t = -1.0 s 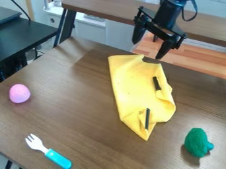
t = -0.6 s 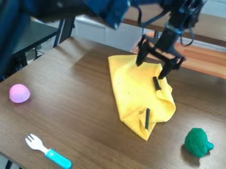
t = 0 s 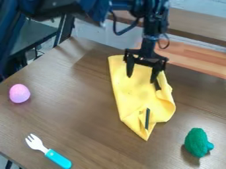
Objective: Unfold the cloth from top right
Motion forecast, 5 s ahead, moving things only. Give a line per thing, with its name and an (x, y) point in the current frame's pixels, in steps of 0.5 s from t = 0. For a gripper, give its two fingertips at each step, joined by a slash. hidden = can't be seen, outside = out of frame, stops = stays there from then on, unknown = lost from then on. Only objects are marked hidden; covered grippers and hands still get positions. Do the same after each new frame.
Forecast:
yellow cloth: (140, 92) (140, 92) (140, 92) (140, 92) (140, 92) (141, 92) (141, 92) (139, 93) (137, 93) (131, 88) (103, 86)
black robot gripper: (129, 77)/(152, 83) (130, 76)/(153, 81) (132, 77)/(155, 82) (137, 81)/(159, 86) (143, 83)/(162, 89) (150, 85)/(163, 90) (157, 87)/(163, 90) (152, 87)/(156, 88) (132, 75)/(136, 76) (93, 75)/(97, 76) (54, 72)/(58, 73)

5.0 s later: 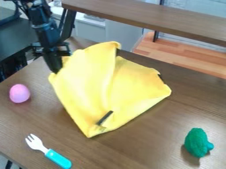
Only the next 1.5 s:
yellow cloth: (103, 86) (95, 90) (87, 92) (89, 93)
pink ball: (20, 93) (20, 93) (20, 93) (14, 95)
black robot gripper: (54, 72)/(58, 73) (37, 75)/(41, 75) (27, 77)/(31, 77) (22, 69)/(39, 71)

